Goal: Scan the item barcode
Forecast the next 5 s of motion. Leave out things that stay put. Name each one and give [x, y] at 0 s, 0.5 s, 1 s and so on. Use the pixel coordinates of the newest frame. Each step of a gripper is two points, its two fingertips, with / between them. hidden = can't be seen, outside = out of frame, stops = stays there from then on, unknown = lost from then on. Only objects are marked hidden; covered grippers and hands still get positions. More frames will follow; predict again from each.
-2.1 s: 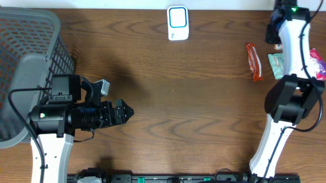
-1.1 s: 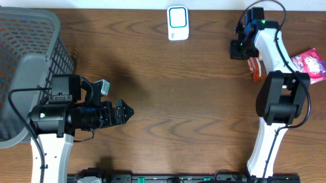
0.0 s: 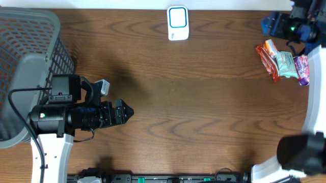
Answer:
right gripper: [262, 26]/[262, 23] [220, 62]/[220, 60] [211, 96]/[211, 93] [209, 100]/[218, 96] [207, 98]/[228, 91] [208, 102]/[236, 91] [216, 108]/[244, 97] [224, 107]/[253, 100] [228, 106]/[258, 101] [231, 105]/[262, 102] [233, 104]/[264, 102]

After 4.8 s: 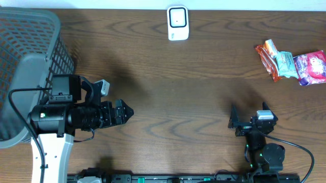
left gripper: [133, 111]/[133, 113] [133, 111]/[133, 113] [130, 113]/[130, 116] [120, 111]/[126, 114] [107, 105]/[123, 109] [93, 99]/[120, 103] [90, 100]/[119, 104] [81, 102]/[112, 103] [78, 104]/[108, 103] stops

